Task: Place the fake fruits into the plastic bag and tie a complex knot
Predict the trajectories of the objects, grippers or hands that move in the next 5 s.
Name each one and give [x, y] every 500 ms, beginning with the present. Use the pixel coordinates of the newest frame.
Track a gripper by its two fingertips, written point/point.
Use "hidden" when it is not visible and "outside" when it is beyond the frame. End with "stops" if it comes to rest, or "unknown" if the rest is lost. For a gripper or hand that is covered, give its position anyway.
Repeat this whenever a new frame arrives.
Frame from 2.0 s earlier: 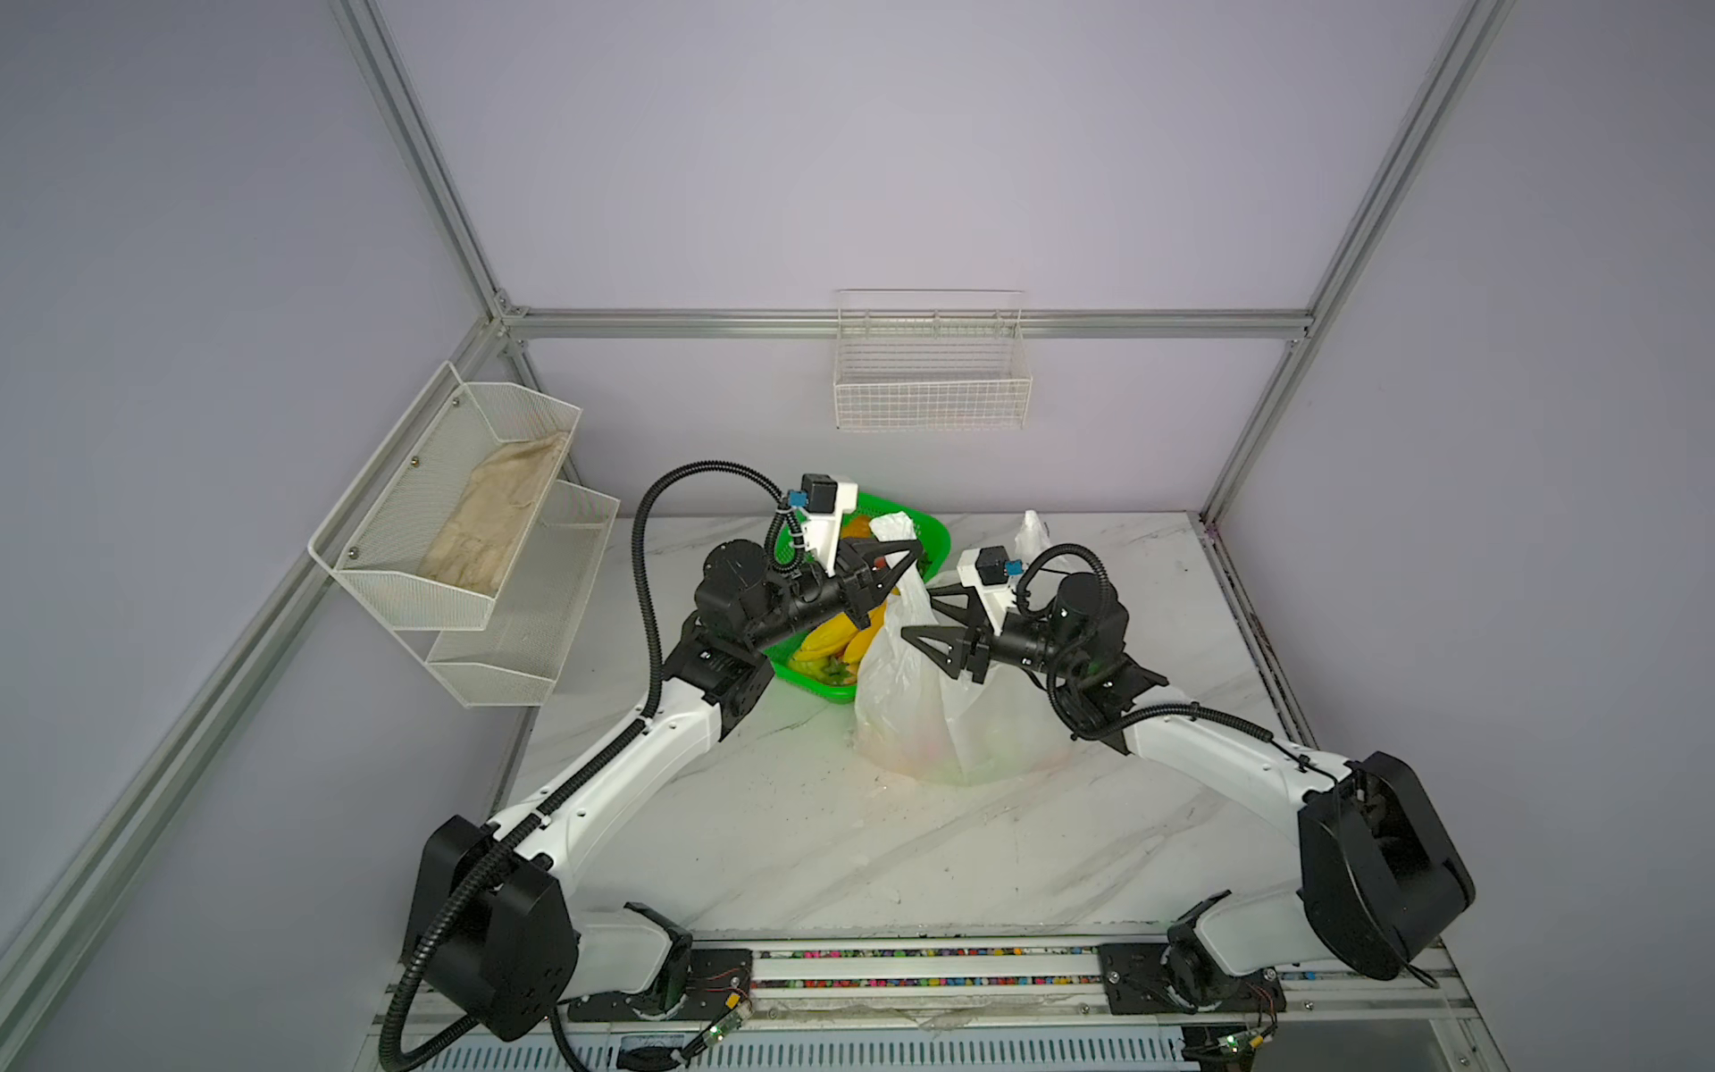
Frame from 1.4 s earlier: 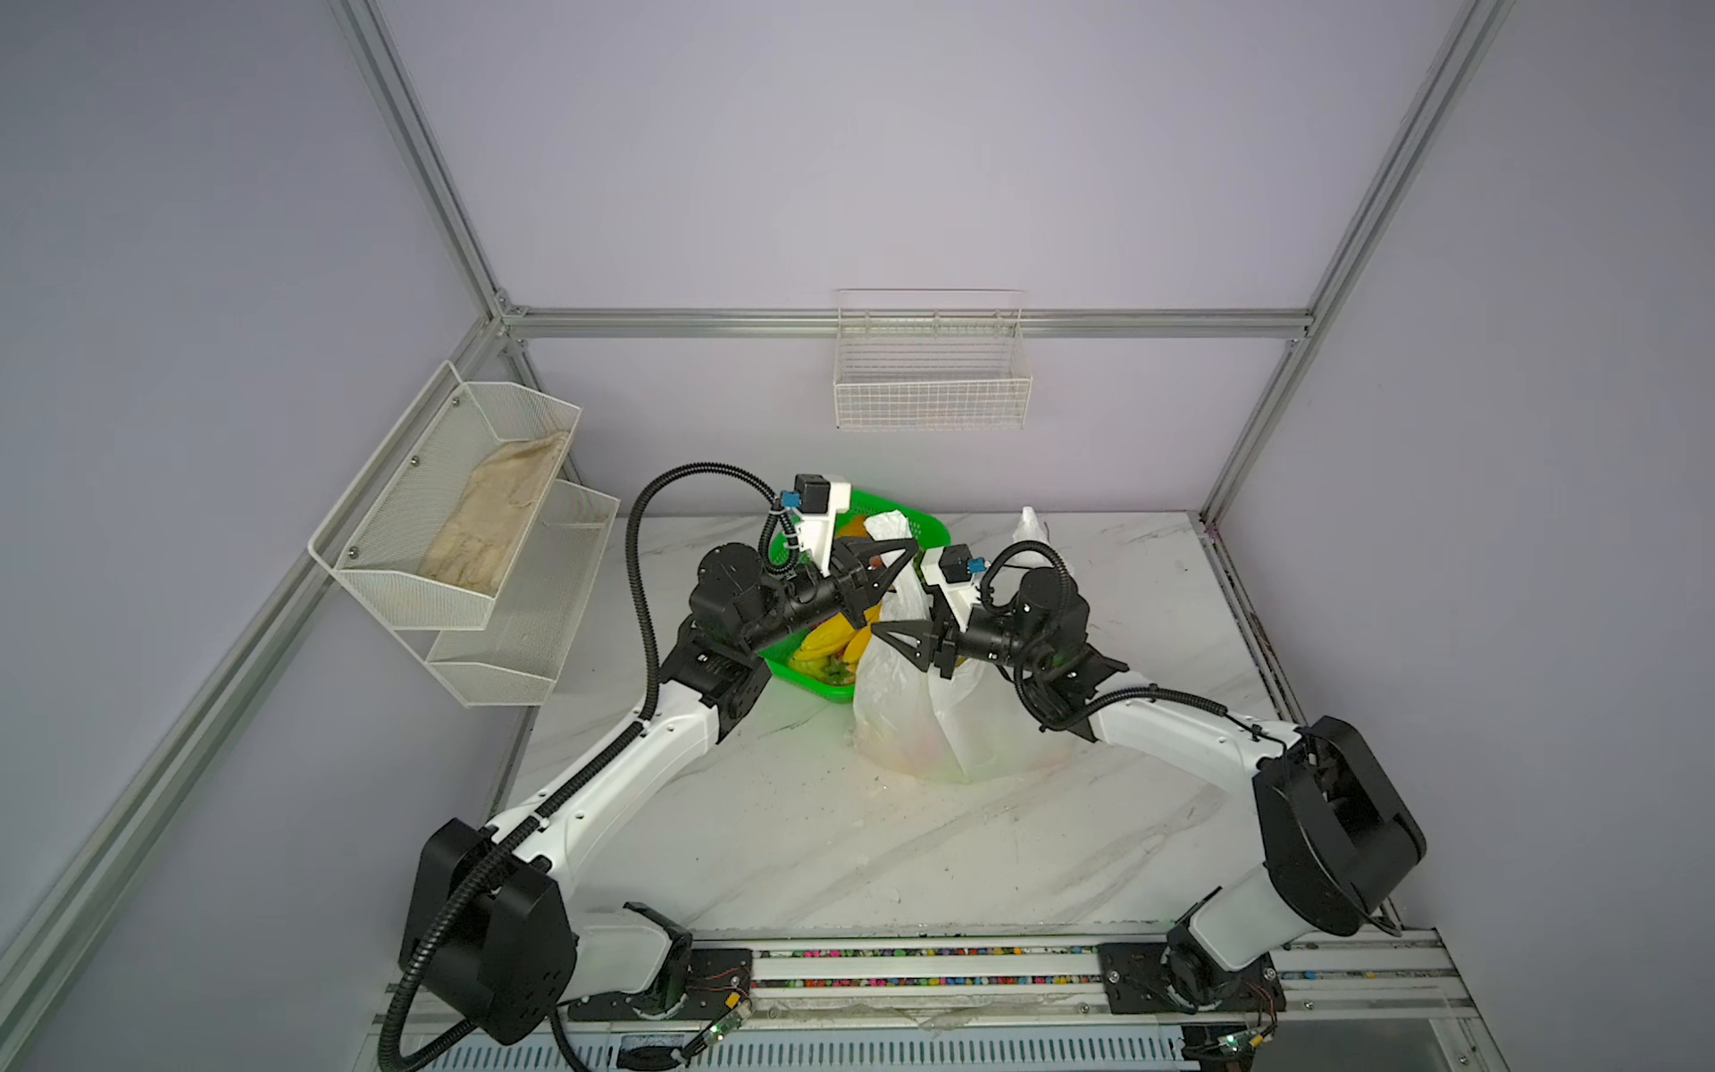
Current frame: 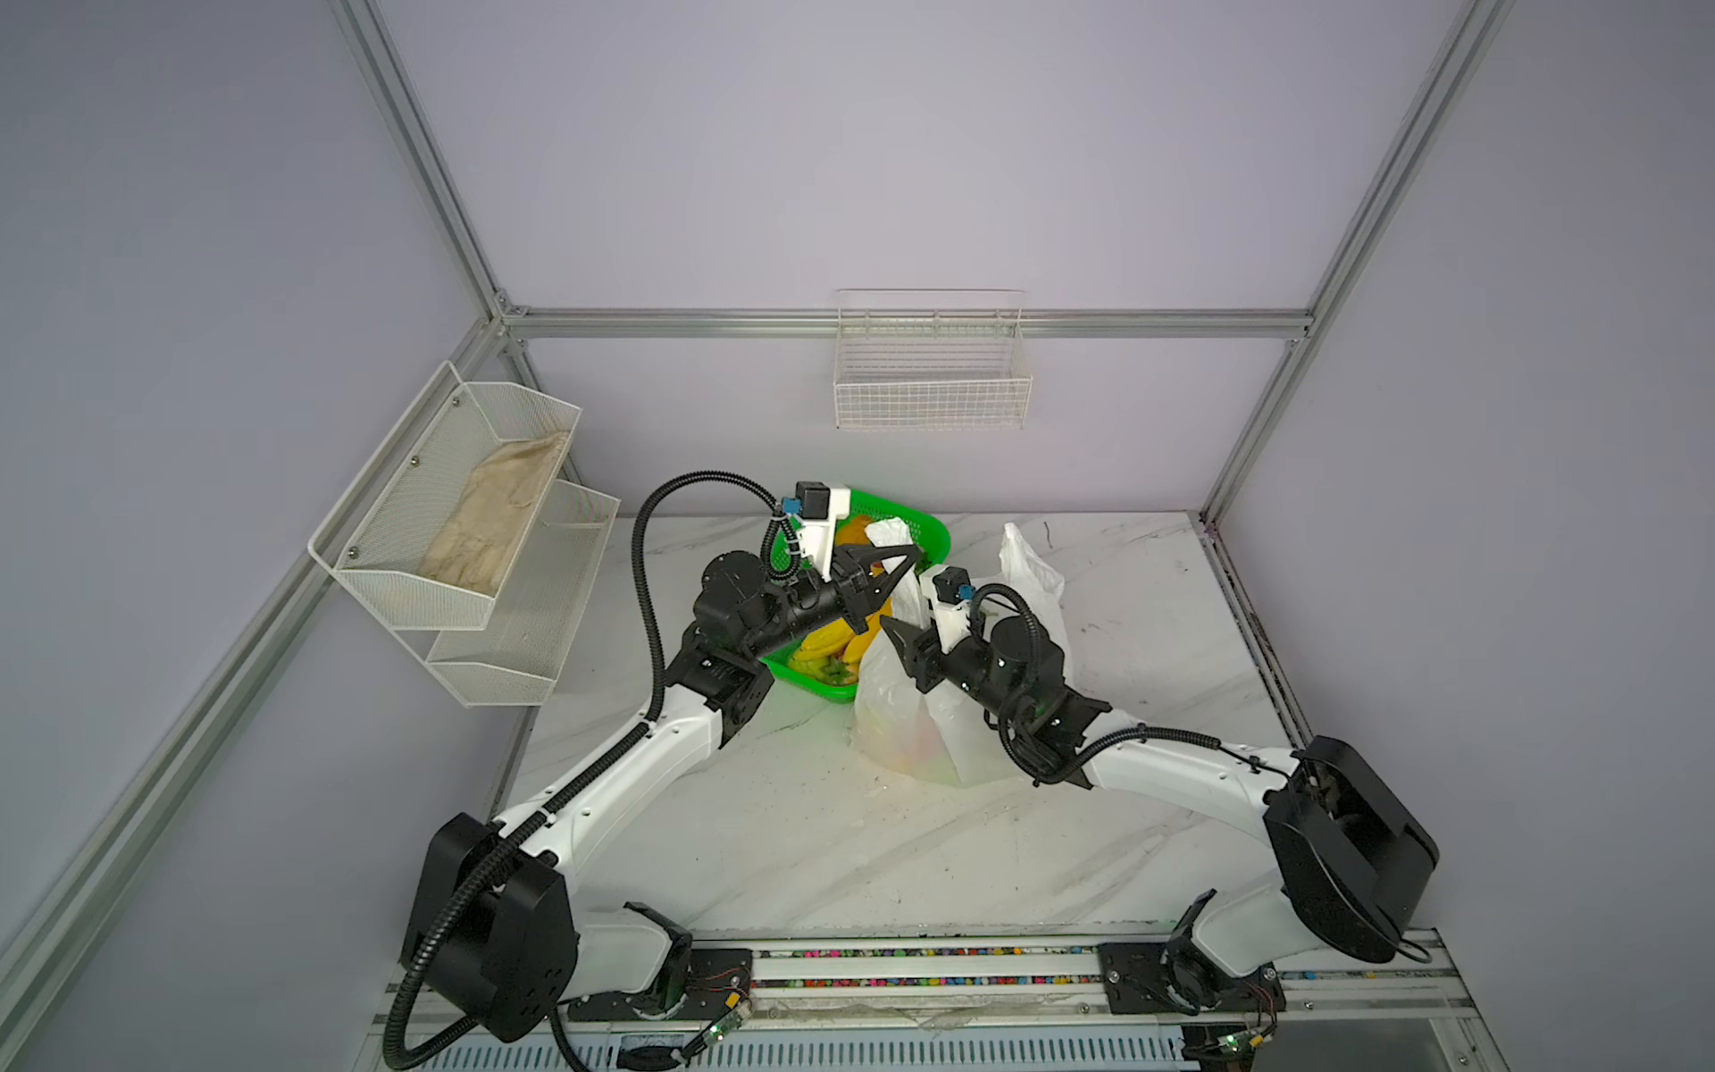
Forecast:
robot's left gripper: [915, 550]/[916, 551] [913, 546]/[915, 547] [914, 544]/[915, 545] [918, 545]/[918, 546] [902, 544]/[903, 544] [886, 550]/[888, 551] [875, 549]/[876, 549] stops
robot's right gripper: [881, 619]/[906, 602] [898, 598]/[949, 564] [893, 600]/[947, 581] [884, 613]/[916, 601] [868, 609]/[931, 568] [925, 584]/[986, 533] [988, 593]/[1046, 560] [974, 611]/[1014, 587] [993, 601]/[1053, 576] [992, 577]/[1044, 552] [1007, 563]/[1040, 548]

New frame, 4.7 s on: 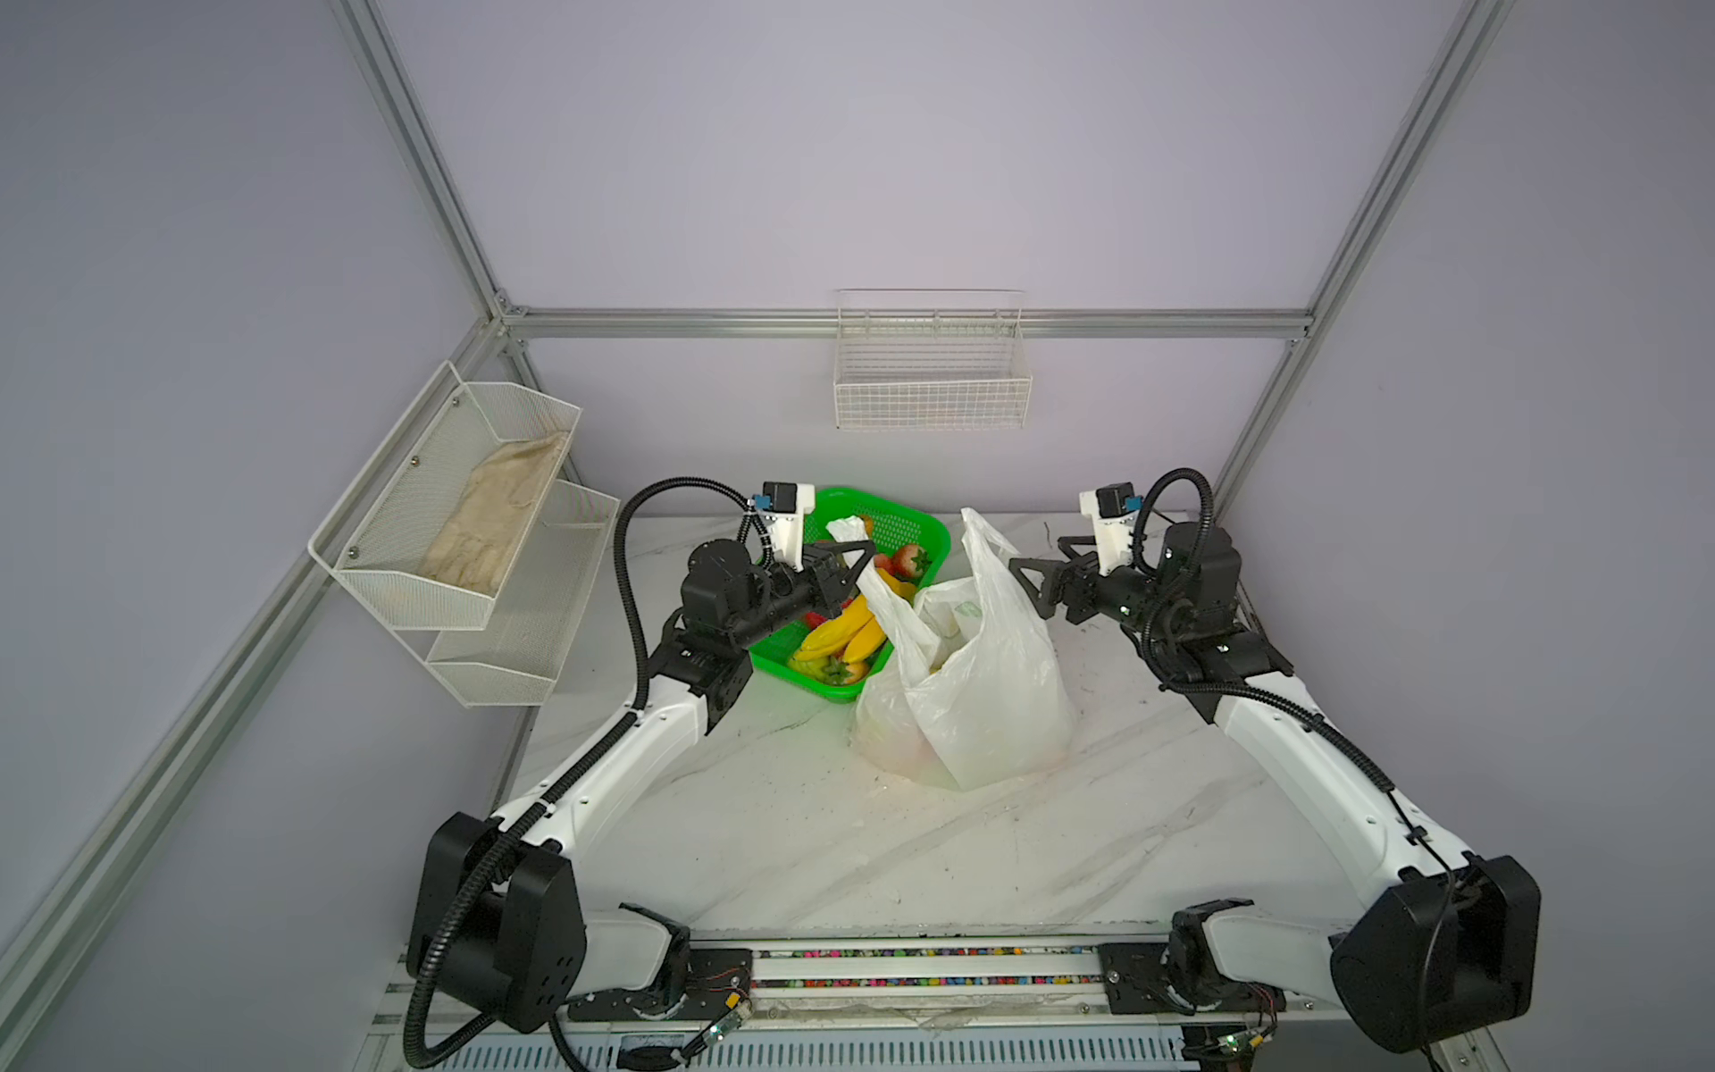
robot's left gripper: [871, 546]/[873, 546] [872, 546]/[873, 547] [842, 533]/[867, 540] [791, 560]/[831, 578] [946, 616]/[974, 650] [980, 544]/[1011, 570] [1004, 544]/[1011, 551] stops
robot's right gripper: [1009, 564]/[1055, 544] [1002, 571]/[1031, 557] [1016, 566]/[1017, 566] [1019, 563]/[1020, 563] [1017, 568]/[1018, 567] [1019, 582]/[1020, 582] [1016, 586]/[1017, 585] [1030, 580]/[1060, 563] [1025, 595]/[1072, 559] [998, 607]/[1029, 559] [980, 623]/[998, 584]

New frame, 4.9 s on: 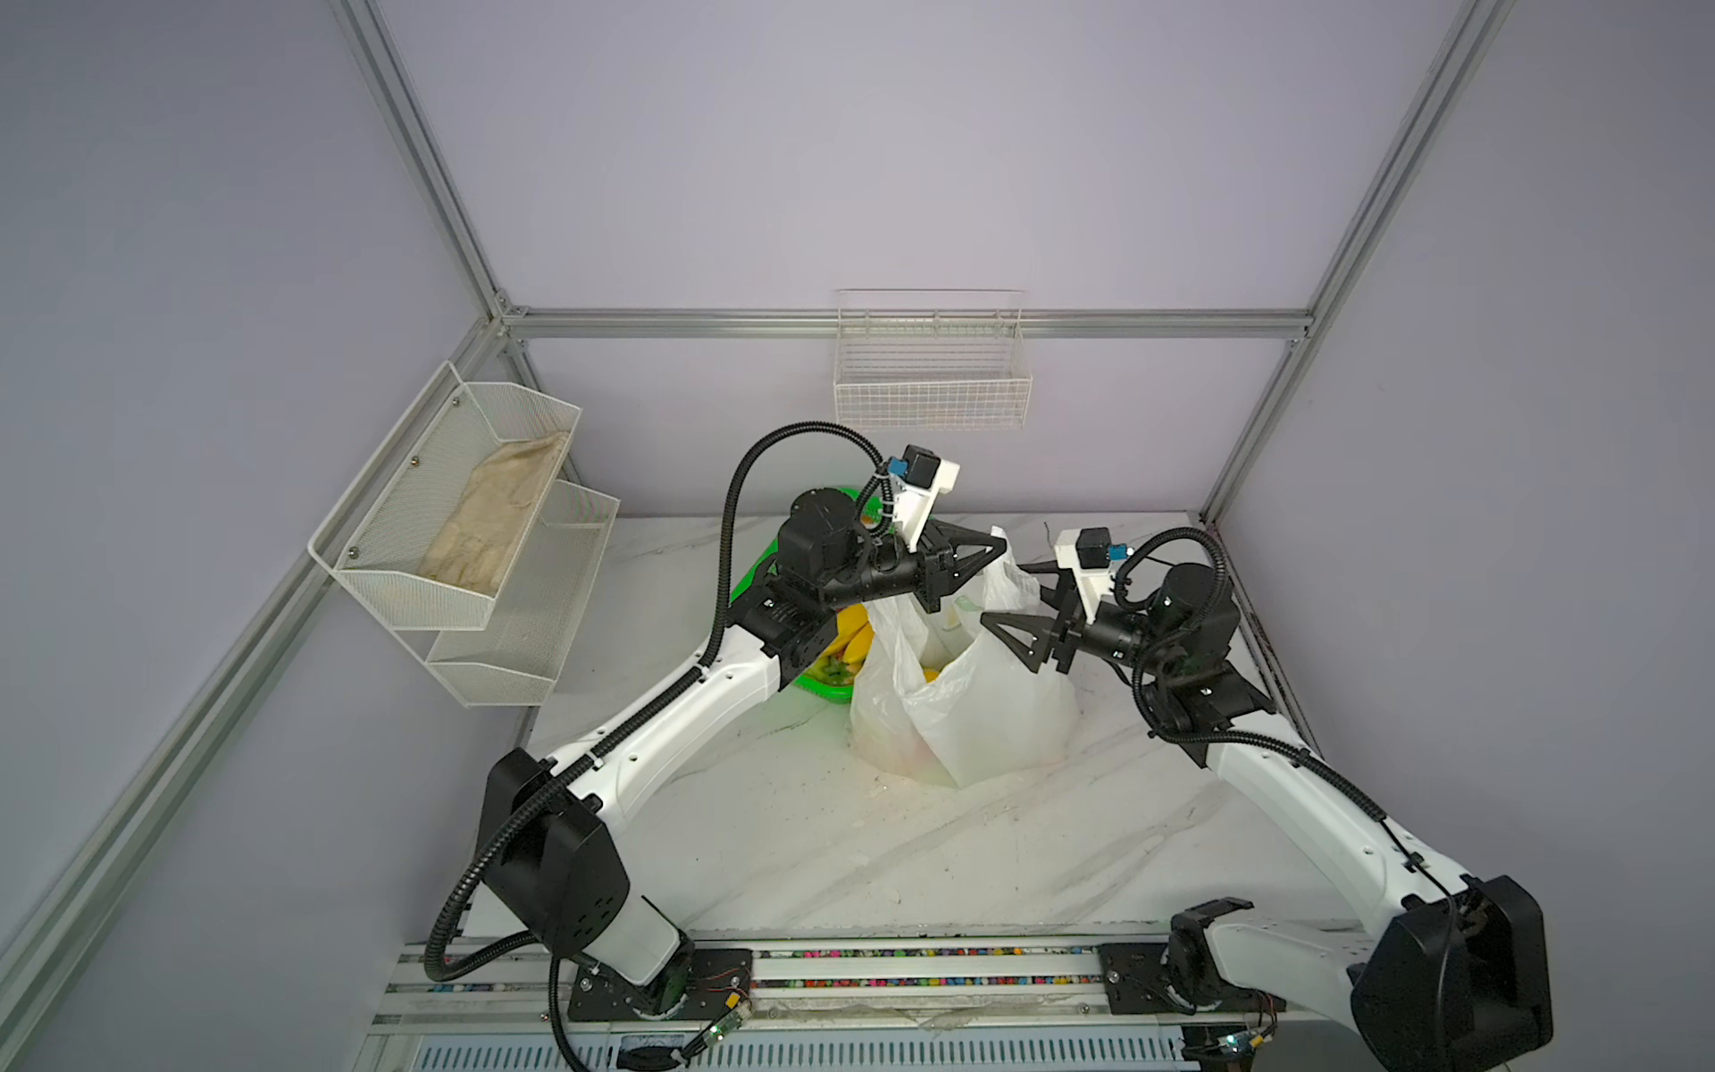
robot's right gripper: [982, 618]/[1003, 574] [993, 633]/[1012, 599] [966, 601]/[1000, 559] [976, 615]/[977, 613] [978, 611]/[998, 592] [964, 584]/[1002, 568] [987, 574]/[1013, 574] [988, 609]/[1014, 603] [979, 601]/[1029, 563] [962, 618]/[966, 609] [961, 645]/[964, 635]

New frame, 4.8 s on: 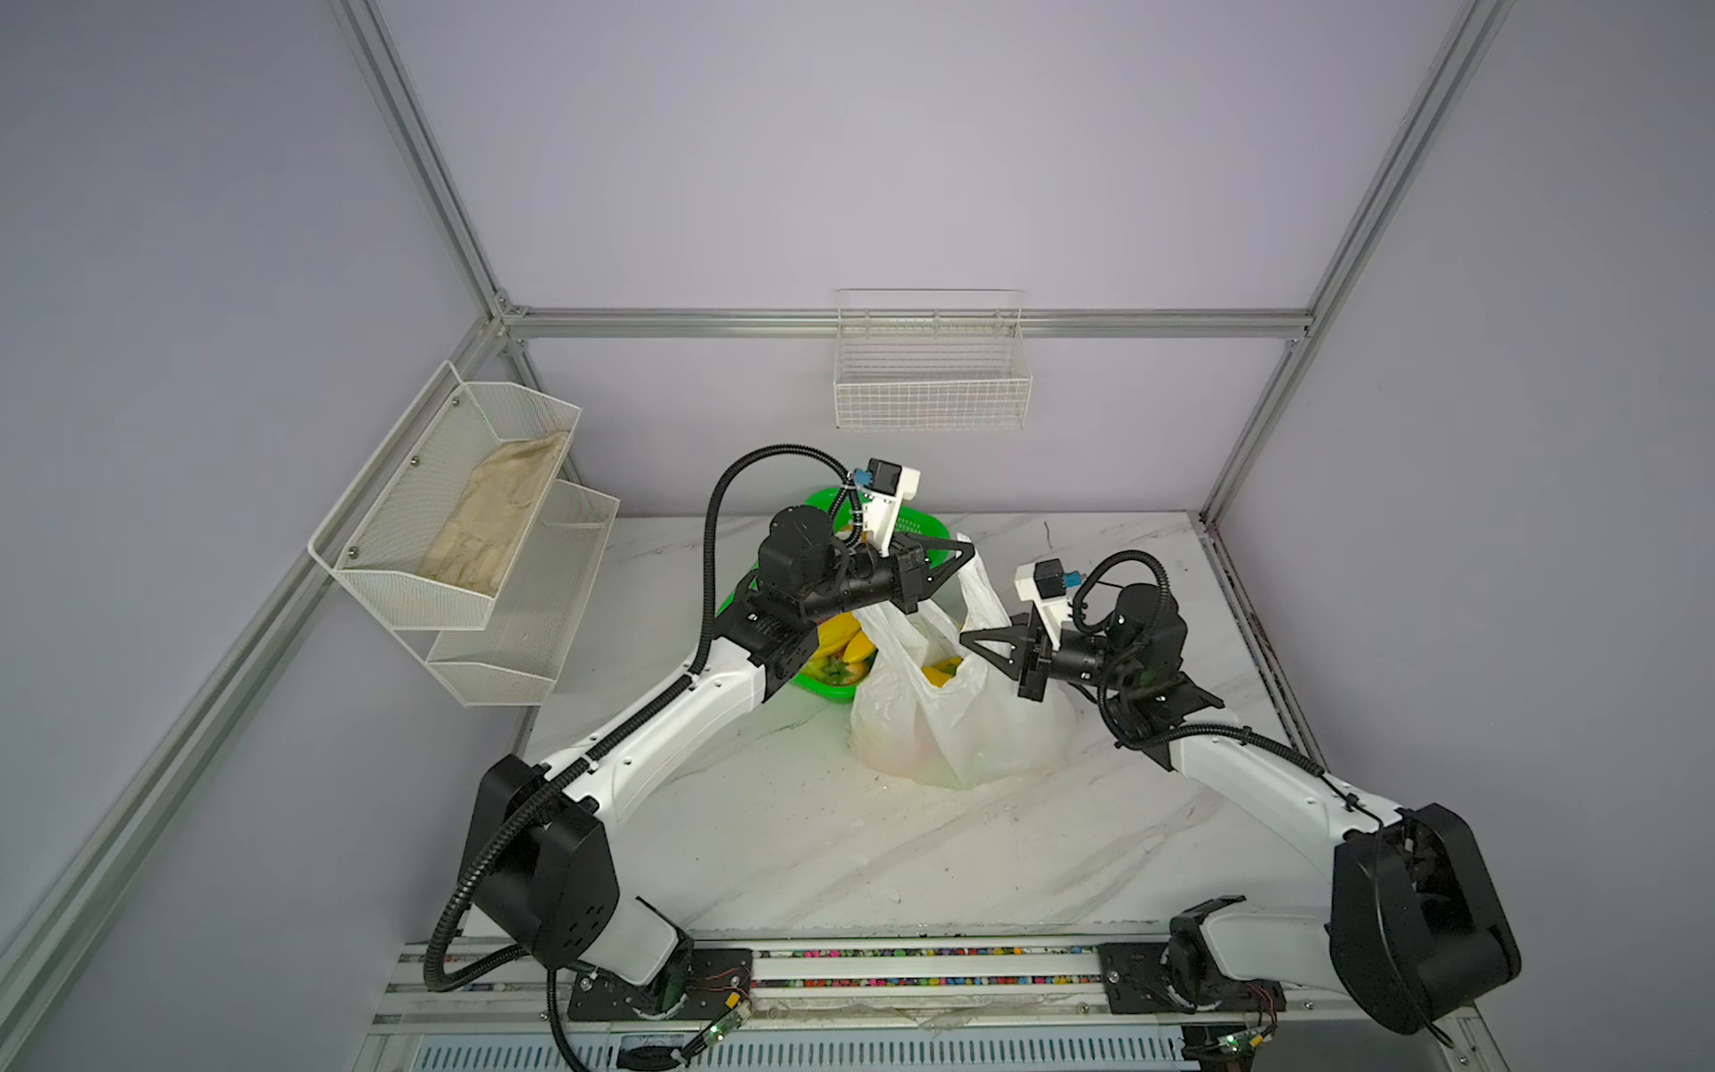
robot's left gripper: [969, 547]/[970, 548] [968, 541]/[969, 541] [967, 539]/[973, 543] [926, 547]/[953, 590] [835, 558]/[876, 603] [873, 572]/[895, 608] [902, 559]/[915, 591] [926, 581]/[926, 583] [951, 604]/[951, 606] stops
robot's right gripper: [962, 638]/[962, 637] [963, 627]/[978, 598] [967, 597]/[968, 595] [994, 587]/[995, 586] [995, 578]/[996, 577] [997, 579]/[998, 579] [997, 576]/[999, 576] [998, 576]/[999, 575] [982, 571]/[983, 570] [975, 595]/[977, 589] [974, 611]/[978, 591]

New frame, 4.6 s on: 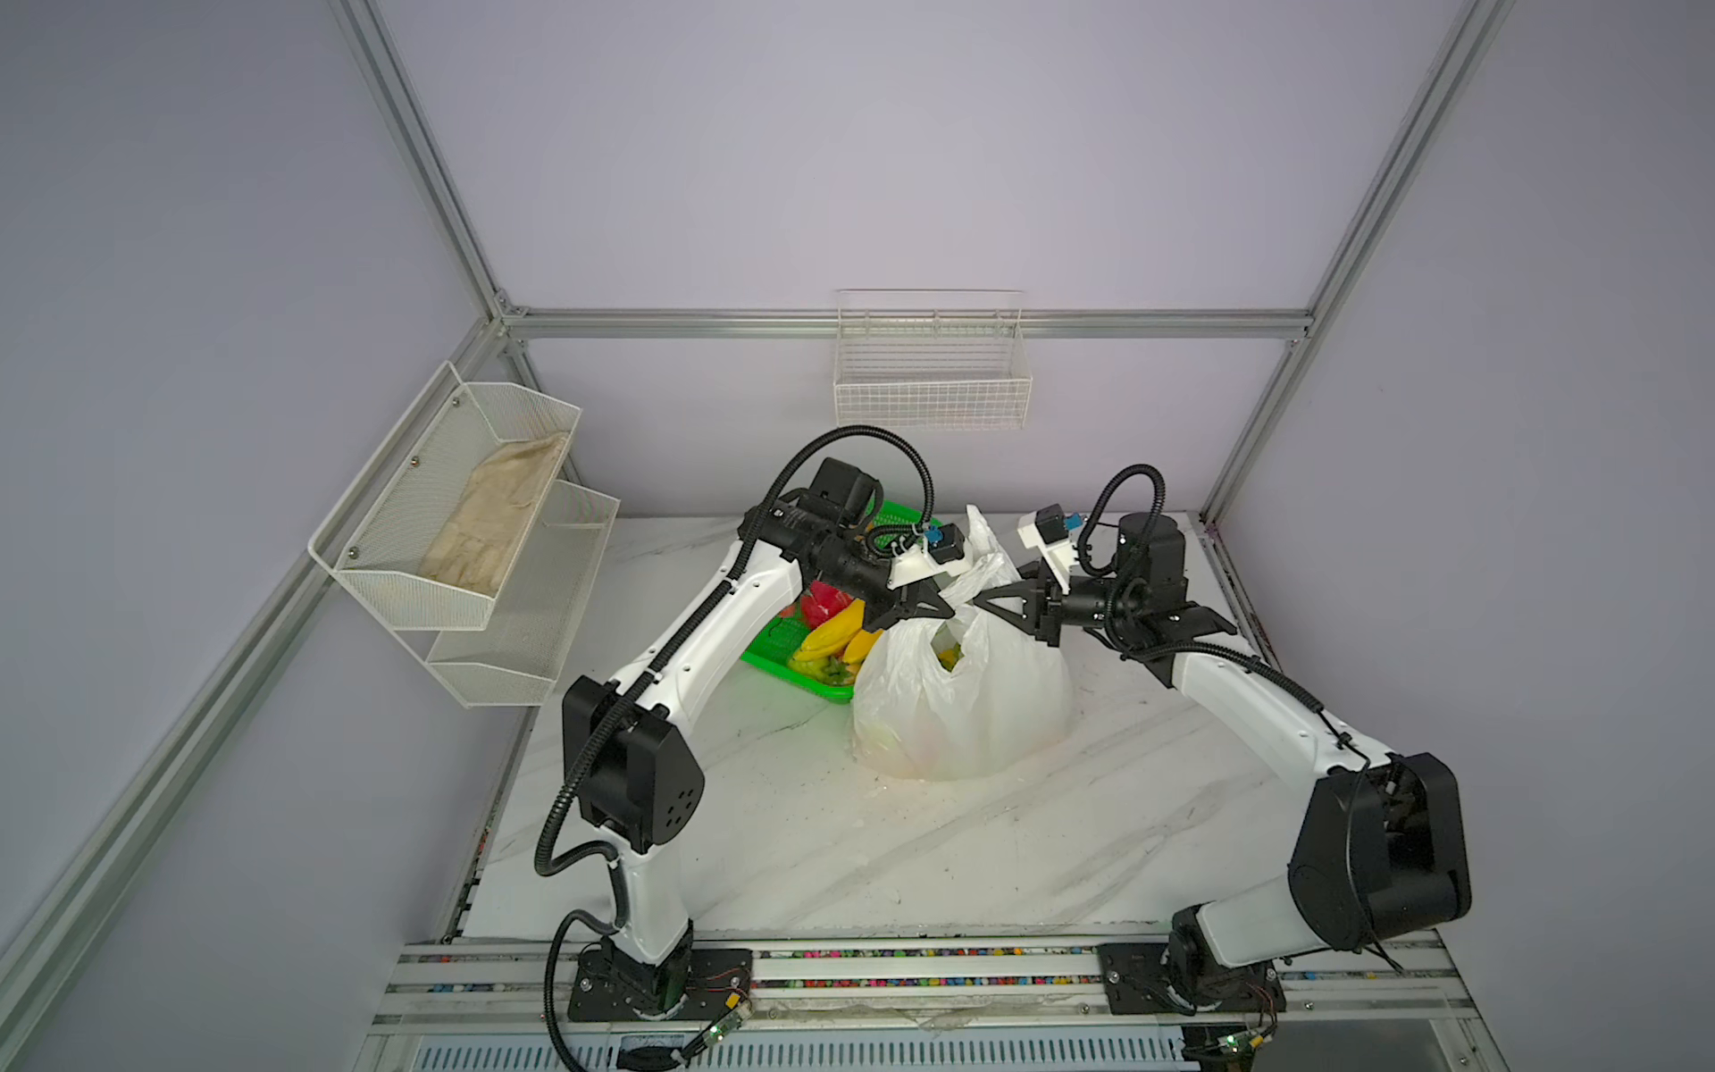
robot's left gripper: [953, 611]/[953, 613] [958, 607]/[958, 609] [965, 615]/[965, 617] [965, 616]/[965, 618] [961, 615]/[961, 616] [950, 592]/[951, 601] [956, 569]/[965, 613] [957, 547]/[973, 592] stops

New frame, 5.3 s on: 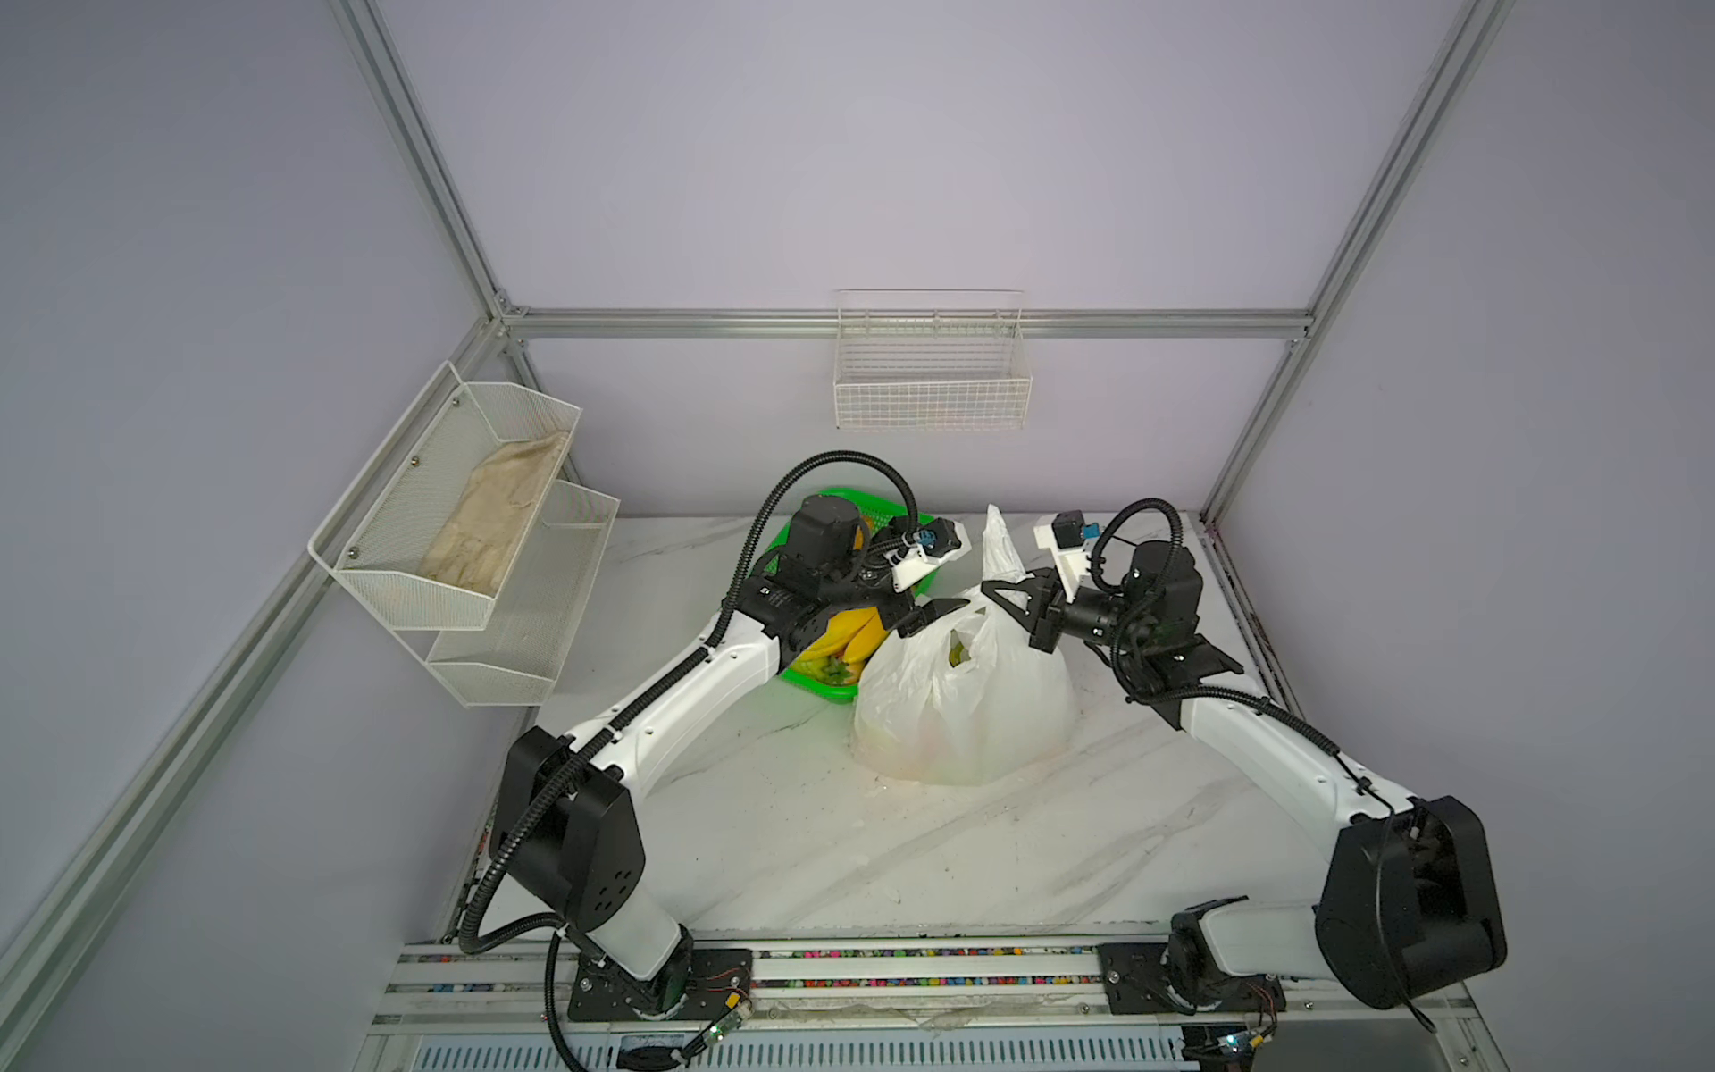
robot's left gripper: [945, 541]/[966, 600] [974, 540]/[991, 580] [1008, 529]/[1015, 547] [1003, 526]/[1004, 527] [992, 535]/[993, 536] [975, 565]/[976, 566] [967, 575]/[968, 577] [966, 575]/[967, 577] [968, 575]/[969, 577] [972, 579]/[974, 582] [972, 593]/[978, 604]

